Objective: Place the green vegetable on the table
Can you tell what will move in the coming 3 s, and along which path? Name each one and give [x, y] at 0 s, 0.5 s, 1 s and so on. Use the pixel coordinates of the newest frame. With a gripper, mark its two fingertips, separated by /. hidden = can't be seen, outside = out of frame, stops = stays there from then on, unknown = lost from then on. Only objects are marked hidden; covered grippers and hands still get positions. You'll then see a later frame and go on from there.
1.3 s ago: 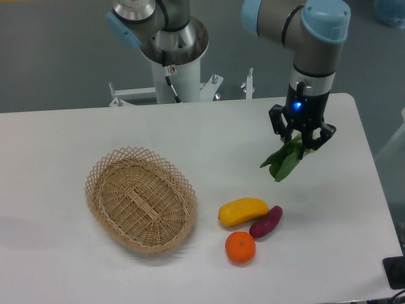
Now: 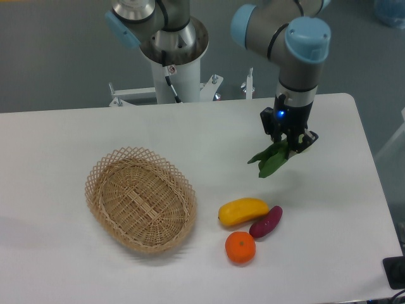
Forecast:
green leafy vegetable: [275, 157] [276, 165] [271, 165] [268, 172] [271, 173] stops
gripper: [290, 155]/[277, 147] [289, 164]/[279, 155] [282, 166]/[273, 156] [287, 169]/[269, 150] [295, 168]/[272, 147] [329, 170]/[296, 153] [361, 142]/[321, 123]

